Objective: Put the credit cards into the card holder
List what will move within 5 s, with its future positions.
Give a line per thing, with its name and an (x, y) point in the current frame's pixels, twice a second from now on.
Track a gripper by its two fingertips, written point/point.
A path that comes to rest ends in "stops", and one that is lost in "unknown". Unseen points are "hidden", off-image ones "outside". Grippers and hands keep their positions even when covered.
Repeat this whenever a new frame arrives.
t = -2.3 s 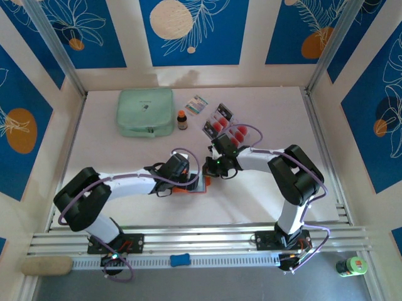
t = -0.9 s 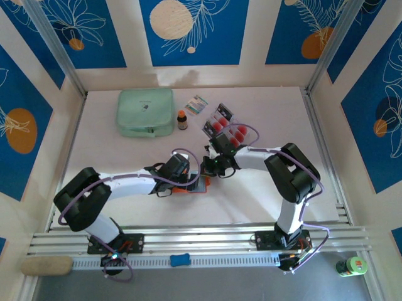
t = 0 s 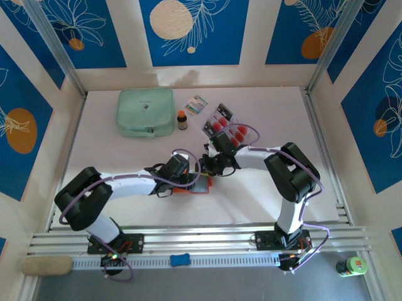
robot's left gripper: (176, 176)/(192, 179) (177, 176)/(191, 180) (177, 176)/(191, 179) (177, 176)/(191, 180) (177, 174)/(191, 177) (176, 176)/(190, 180) (175, 173)/(193, 176) (187, 172)/(204, 173) (184, 183)/(200, 185) (181, 183)/(198, 186) (177, 183)/(195, 186)
robot's right gripper: (196, 171)/(200, 172) (195, 170)/(201, 172) (195, 170)/(199, 172) (193, 169)/(195, 171) (194, 167)/(197, 169) (197, 169)/(201, 171) (198, 172)/(201, 172) (200, 172)/(202, 173) stops

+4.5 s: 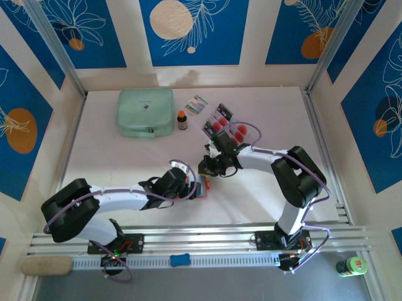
robot's left gripper: (181, 183)/(198, 186) (177, 183)/(195, 186) (176, 183)/(194, 185) (176, 183)/(188, 184) (177, 183)/(188, 183) (177, 183)/(188, 183) (173, 181)/(190, 182) (162, 172)/(182, 172) (155, 173)/(175, 172) (155, 177)/(175, 177) (154, 184)/(174, 185)
robot's right gripper: (200, 173)/(202, 173) (200, 175)/(202, 176) (196, 177)/(198, 177) (193, 174)/(199, 175) (193, 173)/(200, 175) (192, 175)/(197, 176) (189, 174)/(196, 177) (182, 173)/(190, 177) (170, 168)/(180, 172) (167, 169)/(178, 174) (175, 165)/(185, 170)

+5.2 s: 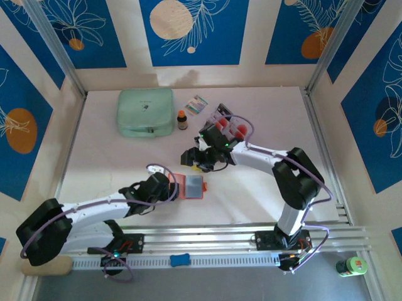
black credit card: hidden (225, 145) hidden hidden hidden hidden (225, 145) (225, 145) (224, 145) (222, 144) (215, 145)
robot's left gripper: (154, 185)/(174, 186) (154, 185)/(174, 186) (155, 185)/(176, 186) (157, 182)/(178, 184) (157, 182)/(179, 184) (158, 182)/(179, 184) (160, 182)/(181, 183) (160, 181)/(182, 182) (160, 180)/(182, 182) (161, 180)/(182, 181) (163, 173)/(185, 176)
robot's right gripper: (182, 164)/(193, 168) (200, 182)/(210, 182) (212, 179)/(212, 179) (215, 179)/(216, 179) (214, 164)/(221, 164) (221, 142)/(229, 141) (225, 141)/(231, 139) (225, 143)/(229, 141) (226, 143)/(229, 142) (226, 143)/(226, 143) (218, 137)/(218, 137)

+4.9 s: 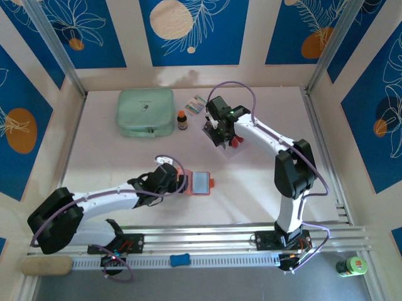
black credit card: (218, 140) (209, 159) (198, 173) (195, 176) (195, 177) (194, 179) stops
robot's left gripper: (162, 177)/(183, 178) (164, 172)/(186, 177) (159, 177)/(181, 182) (157, 180)/(178, 184) stops
robot's right gripper: (221, 138)/(221, 138) (215, 153)/(215, 153) (202, 172)/(202, 172) (199, 173)/(199, 173) (200, 175)/(200, 175) (199, 177)/(199, 177) (198, 178)/(198, 178) stops

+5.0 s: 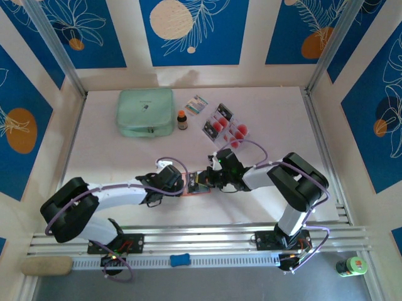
robot's right gripper: (197, 181)/(197, 181) (192, 177)/(199, 179) (196, 172)/(201, 172) (199, 176)/(201, 176) (198, 180)/(199, 180) (195, 182)/(195, 182) (192, 180)/(192, 180) (195, 174)/(195, 174) (192, 181)/(192, 181) (192, 178)/(192, 178) (195, 177)/(195, 177)

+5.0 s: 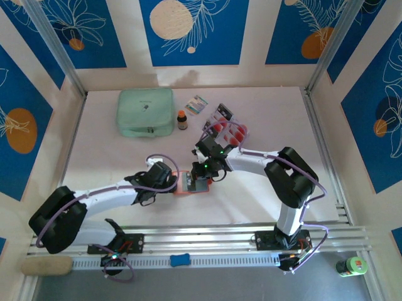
black credit card: (189, 181) (185, 182) (184, 183) (184, 183) (180, 184) stops
robot's right gripper: (195, 177)/(195, 177) (190, 178)/(190, 178) (189, 175)/(189, 175) (193, 180)/(193, 180) (189, 182)/(189, 182) (187, 183)/(187, 183) (190, 181)/(190, 181) (186, 185)/(186, 185) (185, 187)/(185, 187) (184, 186)/(184, 186) (187, 182)/(187, 182)

